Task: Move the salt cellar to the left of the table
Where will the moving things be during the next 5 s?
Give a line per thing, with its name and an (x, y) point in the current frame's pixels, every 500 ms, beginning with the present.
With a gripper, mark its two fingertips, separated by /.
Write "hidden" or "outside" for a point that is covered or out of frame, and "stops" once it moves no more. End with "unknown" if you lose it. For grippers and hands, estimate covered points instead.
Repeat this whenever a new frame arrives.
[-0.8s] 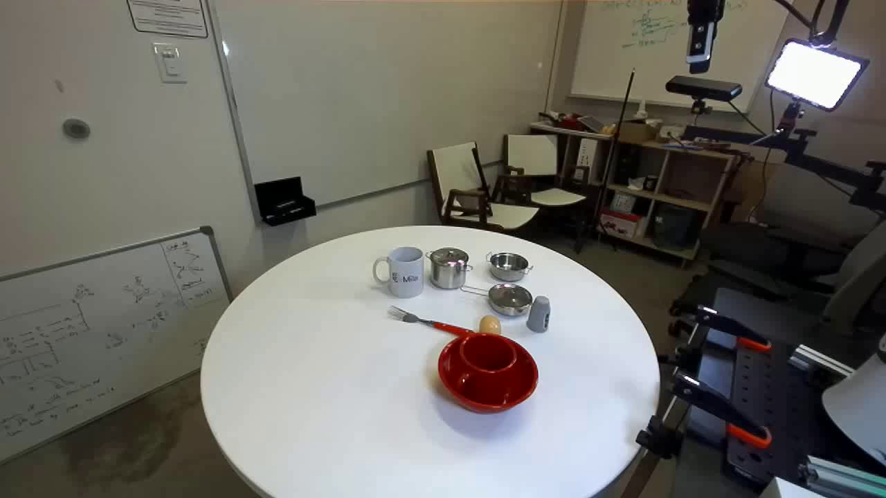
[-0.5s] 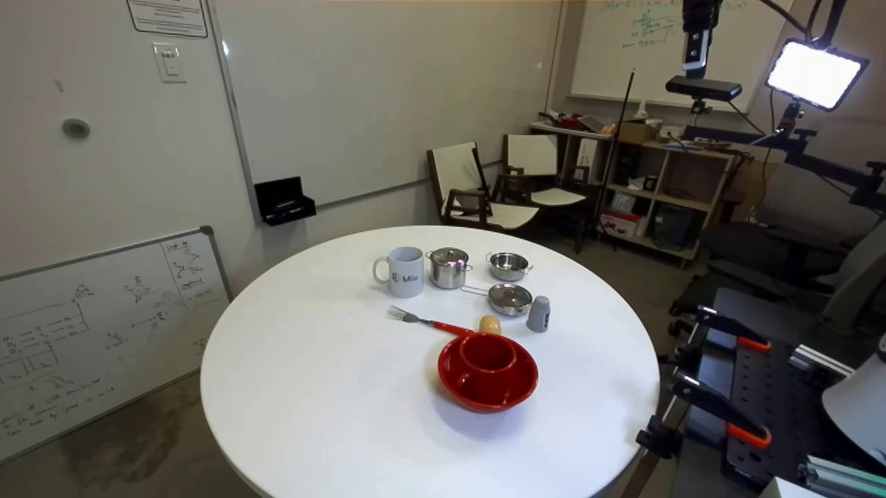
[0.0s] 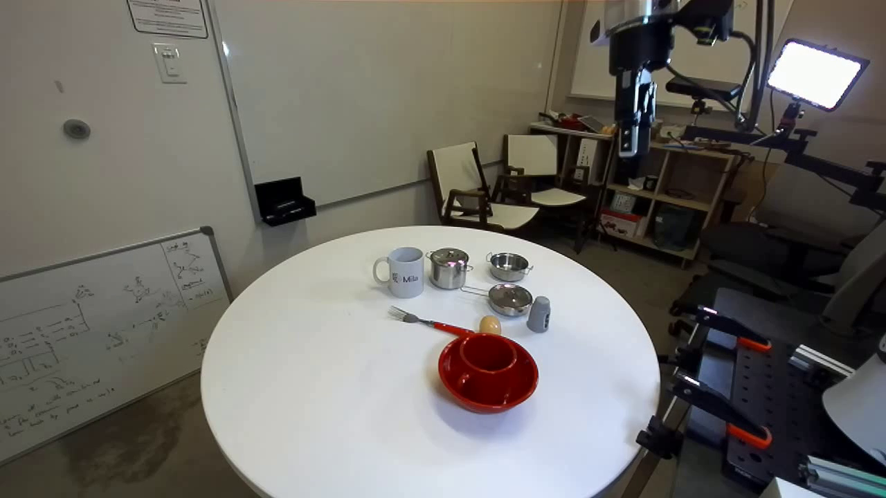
gripper: (640, 153)/(627, 157) (610, 226)/(589, 233) (585, 256)/(564, 269) (564, 274)/(543, 291) (558, 283)/(539, 301) (557, 282)/(537, 300) (549, 287)/(528, 302) (547, 285)/(524, 301) (550, 290)/(526, 307) (559, 294)/(534, 313) (557, 305)/(541, 317)

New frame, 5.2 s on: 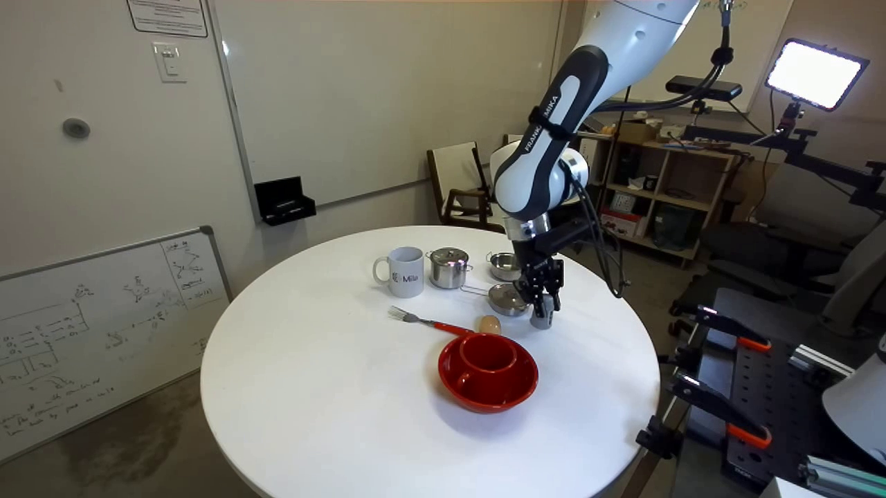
gray salt shaker: (543, 311) (535, 305) (515, 291) (487, 282) (454, 290) (431, 307) (415, 325) (408, 331) (406, 330) (403, 321) (403, 321)
gripper: (555, 309)/(544, 317) (553, 307)/(542, 315) (525, 284)/(515, 293) (503, 272)/(497, 281) (464, 280)/(462, 289) (438, 300)/(439, 310) (424, 318)/(425, 327) (416, 317)/(417, 328) (414, 310)/(415, 331) (412, 289)/(411, 308) (415, 268)/(413, 283)

